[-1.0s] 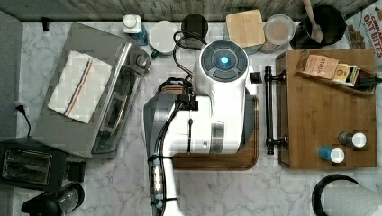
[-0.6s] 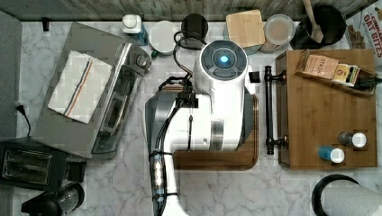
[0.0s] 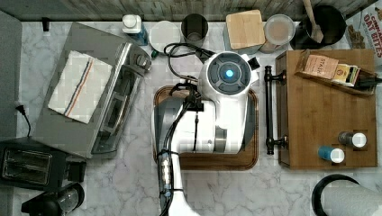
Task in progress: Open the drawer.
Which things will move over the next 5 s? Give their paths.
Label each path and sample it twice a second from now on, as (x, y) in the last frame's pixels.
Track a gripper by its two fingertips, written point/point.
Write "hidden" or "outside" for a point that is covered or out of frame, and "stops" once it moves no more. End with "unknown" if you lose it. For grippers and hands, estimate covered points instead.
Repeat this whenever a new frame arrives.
wooden drawer with dark handle: (320, 110) (320, 110) (320, 110) (320, 110) (320, 110) (320, 110) (320, 110) (319, 110) (312, 110) (306, 110) (289, 110)
gripper: (225, 96)/(197, 87) (250, 97)/(222, 95) (281, 97)/(253, 94) (297, 104)/(269, 100) (288, 113)/(261, 112) (283, 110)/(257, 110) (279, 117)/(254, 113) (274, 115)/(249, 112) (272, 107)/(247, 109) (262, 108)/(238, 104) (241, 108)/(217, 104)

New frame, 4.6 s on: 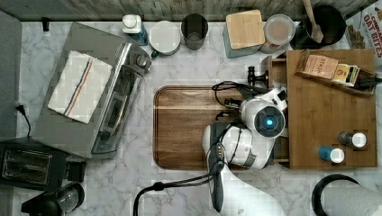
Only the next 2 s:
wooden drawer with dark handle: (304, 110) (286, 110) (272, 110) (264, 110) (263, 110)
gripper: (257, 108)/(234, 103) (237, 108)/(213, 104) (222, 109)/(199, 105) (213, 109)/(189, 105) (213, 110)/(190, 106)

